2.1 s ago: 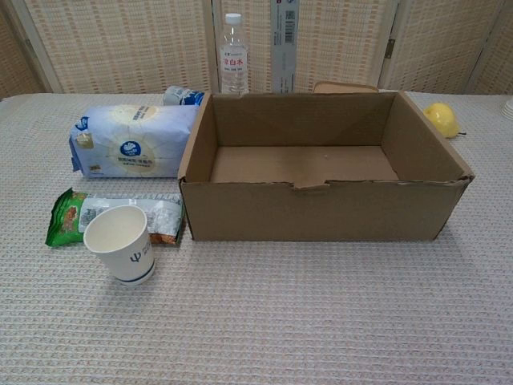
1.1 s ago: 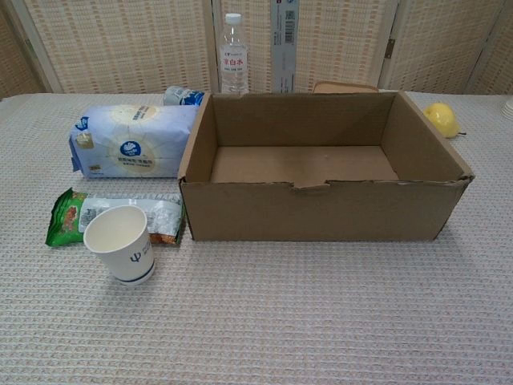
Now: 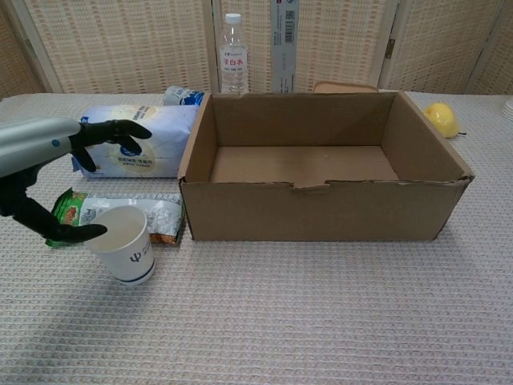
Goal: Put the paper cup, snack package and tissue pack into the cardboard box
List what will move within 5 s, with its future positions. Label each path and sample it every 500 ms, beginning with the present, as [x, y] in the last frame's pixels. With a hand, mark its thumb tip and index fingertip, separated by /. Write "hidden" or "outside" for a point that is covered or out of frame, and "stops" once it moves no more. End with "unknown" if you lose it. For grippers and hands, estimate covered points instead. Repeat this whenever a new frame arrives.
white paper cup: [122, 244] [122, 244] [122, 244] [122, 244] [120, 245] [102, 223] [59, 148] [104, 39] [239, 39] [285, 117] [289, 174]
five-fingered robot hand: [106, 229]/[151, 135] [106, 248]/[147, 161] [107, 261]/[148, 177] [113, 266]/[153, 189] [116, 267]/[150, 207] [100, 242]/[129, 197] [55, 165]/[88, 123] [93, 39]/[126, 22] [236, 46]/[261, 0] [271, 71]/[298, 2] [188, 88]/[221, 5]

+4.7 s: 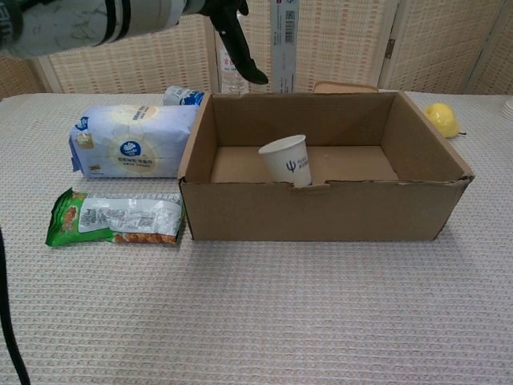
white paper cup: [289, 164] [290, 180] [290, 190] stops
green and white snack package: [115, 219] [115, 219] [115, 219] [115, 219] [115, 219] [115, 219] [115, 219] [110, 222] [90, 215] [63, 183] [82, 90]
five-fingered robot hand: [267, 81]/[295, 0] [135, 93]/[172, 8] [60, 134]/[102, 49] [72, 200]/[117, 120] [86, 218]/[128, 146] [93, 229]/[133, 161] [102, 237]/[140, 174] [113, 233]/[135, 196] [106, 221]/[114, 192] [79, 193]/[87, 164] [103, 98]/[111, 67]

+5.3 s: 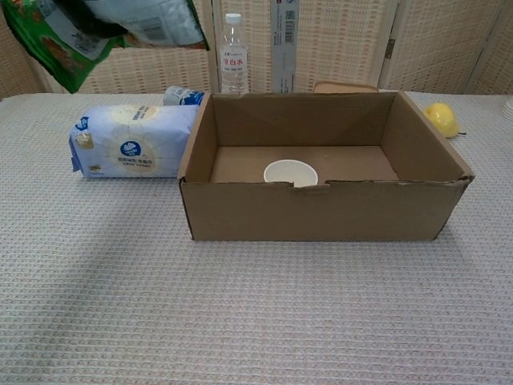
green and white snack package: [101, 26] [261, 29] [313, 75] [308, 174] stops
light blue tissue pack: [134, 141] [134, 141] [134, 141] [134, 141] [134, 141] [134, 141] [134, 141] [133, 141] [115, 118] [100, 65] [168, 34]
five-fingered robot hand: [127, 31]/[133, 0] [276, 27]/[287, 0] [317, 77]/[324, 39] [277, 63]/[309, 0] [150, 100]/[182, 34] [129, 131]/[157, 76] [136, 149]/[158, 98] [132, 156]/[151, 109] [115, 125]/[130, 83] [98, 71]/[116, 29] [160, 36]/[177, 0]

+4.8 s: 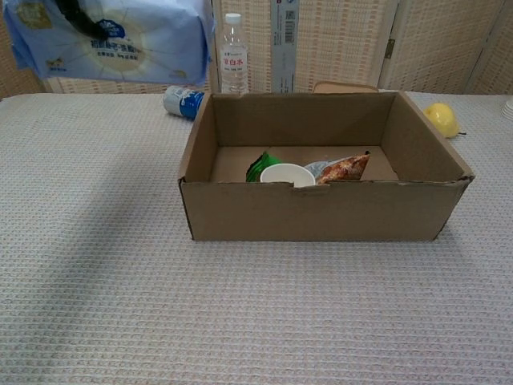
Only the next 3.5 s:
light blue tissue pack: [111, 32] [253, 36] [333, 54] [315, 115] [309, 132] stops
five-fingered robot hand: [107, 35]/[124, 0] [239, 36]/[256, 0] [314, 62]/[323, 0] [299, 66]/[324, 0] [271, 49]/[301, 0] [144, 14]/[172, 0] outside outside

